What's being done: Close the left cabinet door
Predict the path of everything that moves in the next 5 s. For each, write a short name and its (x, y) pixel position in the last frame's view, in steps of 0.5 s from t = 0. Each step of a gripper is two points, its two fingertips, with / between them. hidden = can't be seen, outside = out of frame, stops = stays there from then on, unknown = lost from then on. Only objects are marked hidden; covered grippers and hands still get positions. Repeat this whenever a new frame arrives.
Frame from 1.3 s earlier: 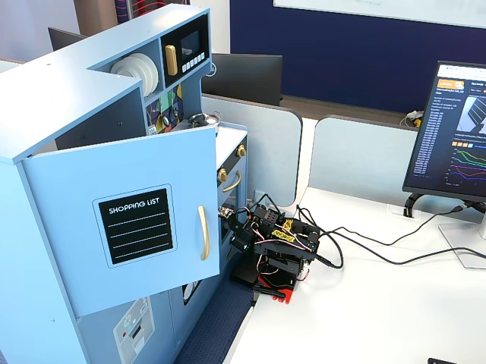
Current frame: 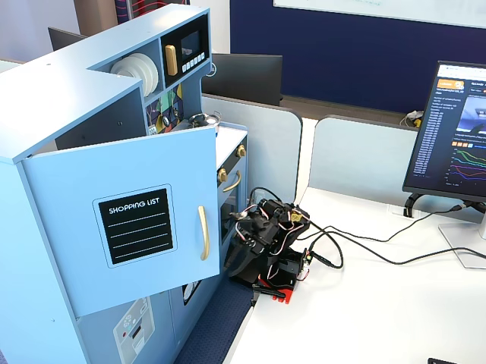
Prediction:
blue cabinet door with shopping list: (131, 218) (131, 218) (131, 218) (127, 213) (111, 204) (100, 199) stops
black robot gripper: (225, 269)/(230, 276) (233, 272)/(244, 277) (226, 273)/(237, 278) (201, 263)/(210, 270) (165, 234)/(171, 242) (148, 216)/(151, 224) (171, 223)/(172, 231) (207, 238)/(207, 244) (224, 248)/(224, 253) (230, 253)/(229, 257) (230, 253)/(229, 257)

